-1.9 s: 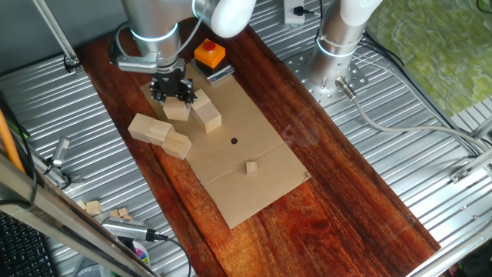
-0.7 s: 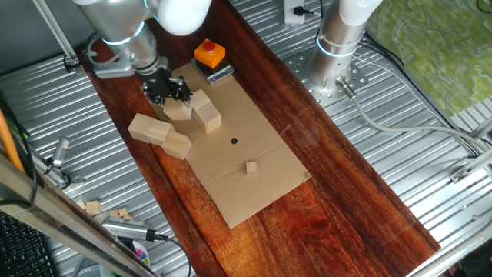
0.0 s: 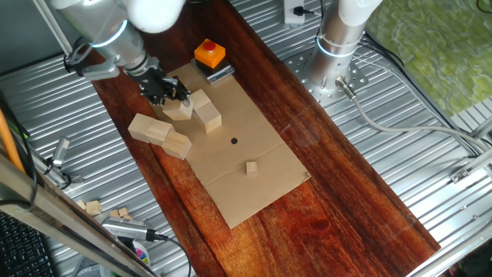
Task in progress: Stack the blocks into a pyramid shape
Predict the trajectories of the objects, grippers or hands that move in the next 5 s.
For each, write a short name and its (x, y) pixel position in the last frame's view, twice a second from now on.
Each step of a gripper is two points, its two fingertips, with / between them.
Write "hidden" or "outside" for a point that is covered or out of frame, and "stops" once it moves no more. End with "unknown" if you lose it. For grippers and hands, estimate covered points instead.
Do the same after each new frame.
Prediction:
large wooden cube: (178, 109) (179, 109) (184, 108) (204, 107) (217, 112) (220, 119) (221, 120) stops
gripper: (187, 104)/(170, 107) (188, 104)/(171, 106) (190, 104)/(173, 106) (213, 102)/(195, 104) (227, 108)/(208, 108) (231, 116)/(212, 116) (231, 116)/(212, 115) (233, 118)/(213, 118) (233, 116)/(213, 121) stops

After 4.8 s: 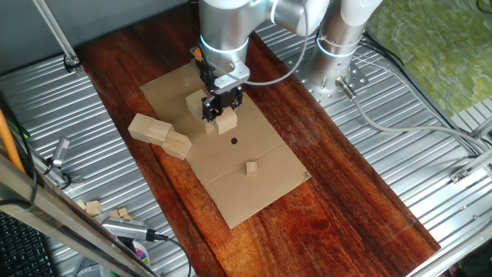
large wooden cube: (224, 121) (223, 123) (223, 125) (222, 127) (220, 129) stops
gripper: (231, 113)/(214, 122) (230, 114)/(213, 123) (229, 116)/(212, 125) (228, 119)/(211, 128) (226, 121)/(210, 130) (225, 121)/(209, 130) stops

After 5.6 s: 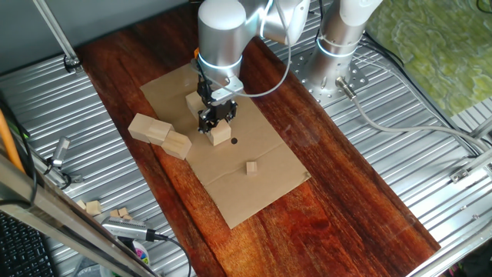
gripper: (225, 126)/(210, 134) (225, 126)/(210, 134) (225, 126)/(210, 135) (225, 126)/(210, 135) (226, 125)/(208, 136) (227, 124)/(207, 136) (229, 121)/(208, 133) (232, 115)/(205, 128) (219, 107)/(196, 115) (193, 98)/(172, 103) (184, 96)/(152, 99)

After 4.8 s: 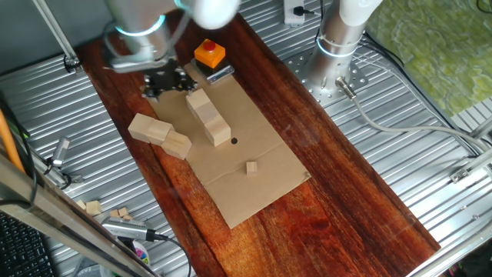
gripper: (186, 96)/(161, 101) (180, 99)/(151, 100) (178, 103)/(156, 102) (175, 107)/(164, 108) (172, 110)/(172, 110) (179, 115)/(179, 115) (181, 116)/(181, 116) (181, 116)/(181, 116) (163, 113)/(163, 113) (153, 115)/(146, 118) (158, 111)/(136, 124)

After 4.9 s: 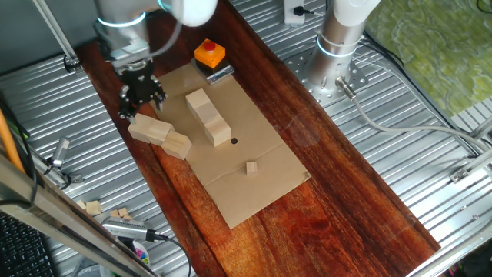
large wooden cube: (141, 128) (141, 128) (141, 128) (141, 128) (141, 128) (142, 128) (142, 127) (143, 126) (143, 124) (142, 119) (146, 109)
gripper: (158, 111)/(136, 124) (155, 110)/(135, 128) (152, 113)/(136, 130) (152, 115)/(137, 132) (153, 116)/(138, 133) (154, 118)/(139, 135) (154, 119)/(139, 135) (153, 121)/(140, 134) (152, 120)/(138, 132) (151, 113)/(136, 125) (156, 103)/(138, 113)

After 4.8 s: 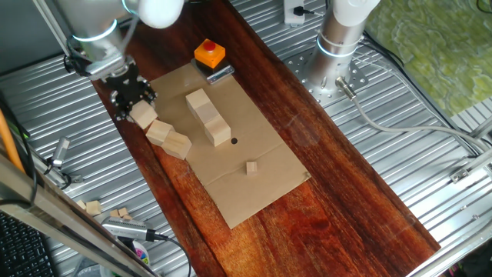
large wooden cube: (142, 115) (152, 102) (160, 94) (175, 90) (184, 92) (190, 95) stops
gripper: (152, 110)/(135, 121) (162, 97)/(144, 106) (171, 89)/(152, 97) (185, 87)/(166, 93) (195, 88)/(175, 93) (199, 94)/(180, 99) stops

